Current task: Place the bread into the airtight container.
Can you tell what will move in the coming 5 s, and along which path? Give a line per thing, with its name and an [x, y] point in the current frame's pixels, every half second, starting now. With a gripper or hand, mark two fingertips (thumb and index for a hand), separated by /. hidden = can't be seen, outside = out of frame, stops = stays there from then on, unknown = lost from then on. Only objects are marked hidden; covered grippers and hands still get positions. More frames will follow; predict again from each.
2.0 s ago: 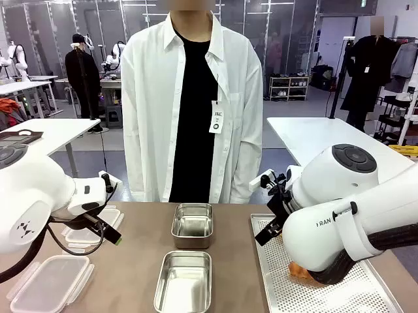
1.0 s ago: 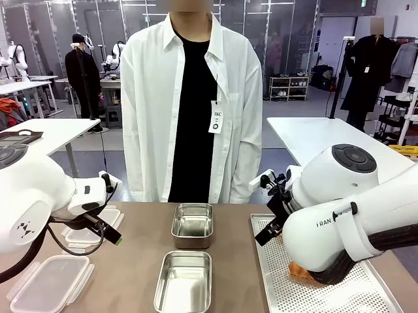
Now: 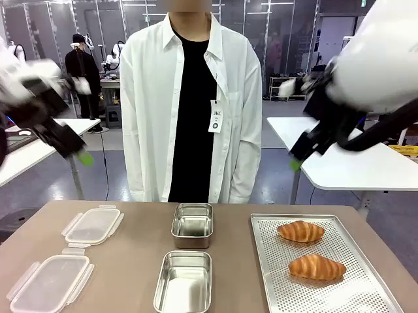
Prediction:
robot's left gripper: [87, 161]/[70, 154] outside outside stops
robot's right gripper: [322, 149]/[298, 162] [414, 89]/[395, 99] outside outside outside [372, 132]/[388, 162] [350, 170]/[360, 199] [338, 205]/[347, 232] [332, 227]/[342, 253] [328, 240]/[338, 266] [318, 248]/[327, 274]

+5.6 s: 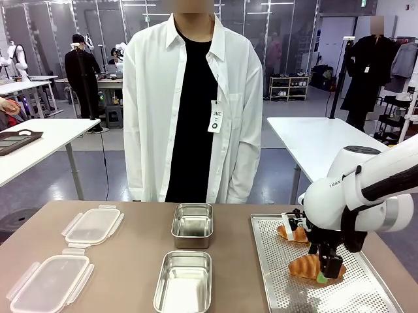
large croissant: [317, 267] [317, 268] [308, 258] [293, 241] [274, 230] [239, 245] [204, 259] [198, 261] [198, 256] [196, 270] [194, 288]
robot's right gripper: [313, 256]/[320, 281] [312, 262]/[316, 276] [311, 261]/[314, 271] [306, 232]/[309, 241] [272, 225]/[273, 236] [214, 251]/[211, 263] [199, 256]/[195, 268] [200, 255]/[196, 267] [202, 245]/[192, 253] [200, 256]/[187, 258] [198, 274]/[185, 275]

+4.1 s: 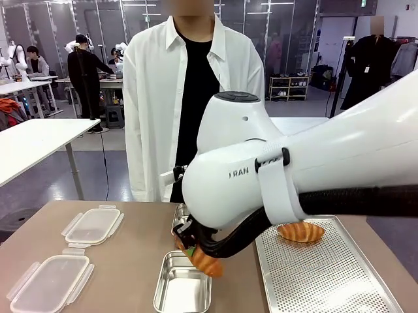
large croissant: [198, 256] [196, 273] [192, 288] [184, 288] [180, 289] stops
robot's right gripper: [201, 247]/[190, 253] [199, 258]/[186, 260] [200, 276]/[183, 278] [196, 274]/[171, 277] [202, 269]/[167, 273] [202, 270]/[168, 274] [202, 270]/[168, 274] [201, 269]/[167, 273] [208, 232]/[172, 238] [281, 172]/[248, 180] [349, 151]/[328, 165]

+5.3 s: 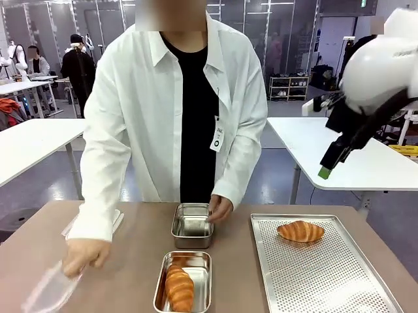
large clear plastic lid: [55, 286] [169, 245] [183, 279] stops
hand on the left: [93, 266]/[71, 275] [152, 220]/[133, 239] [164, 273]/[146, 284] [163, 276]/[152, 286] [169, 280]/[160, 291] [177, 285]/[168, 296] [142, 231]/[136, 243] [151, 201]/[147, 209] [166, 193]/[163, 198] [154, 196]/[151, 201] [142, 199]/[138, 204]
hand on the right: [210, 210]/[208, 220] [206, 241]/[208, 268] [207, 278]/[223, 300] [208, 280]/[216, 300] [204, 249]/[210, 272] [199, 210]/[204, 237] [276, 153]/[287, 171] outside [257, 206]/[262, 214] [238, 206]/[243, 213] [219, 205]/[224, 212]
robot's right gripper: [340, 161]/[323, 175] [333, 163]/[320, 173] outside outside outside outside outside outside outside [360, 159]/[354, 180] [333, 191]/[335, 215]

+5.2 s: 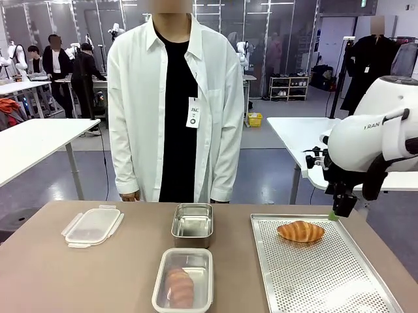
small croissant: [300, 231] [300, 231] [300, 231] [300, 231] [300, 231] [300, 231] [300, 231] [300, 231] [300, 229] [295, 215] [263, 196]
hand on the left: [138, 200]/[133, 205] [153, 202]/[147, 208] [158, 203]/[152, 210] stops
robot's right gripper: [330, 194]/[333, 218] [330, 195]/[333, 219] [323, 202]/[327, 225] [310, 211]/[316, 232] [304, 210]/[309, 230] [302, 212]/[306, 231] [301, 216]/[305, 234] [303, 228]/[305, 238] [303, 228]/[304, 237] [301, 219]/[302, 222] [267, 196]/[266, 199]

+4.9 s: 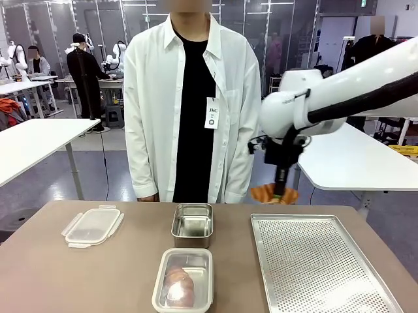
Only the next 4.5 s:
small croissant: [274, 194] [218, 204] [195, 211] [194, 211] [187, 201] [188, 201] [192, 208] [191, 215] [191, 221] [190, 224]
robot's right gripper: [278, 197]/[278, 200] [220, 207]/[218, 210] [199, 212]/[197, 216] [198, 212]/[196, 216] [192, 203]/[189, 206] [186, 201]/[181, 202] [194, 209]/[189, 208] [203, 215]/[178, 213] stops

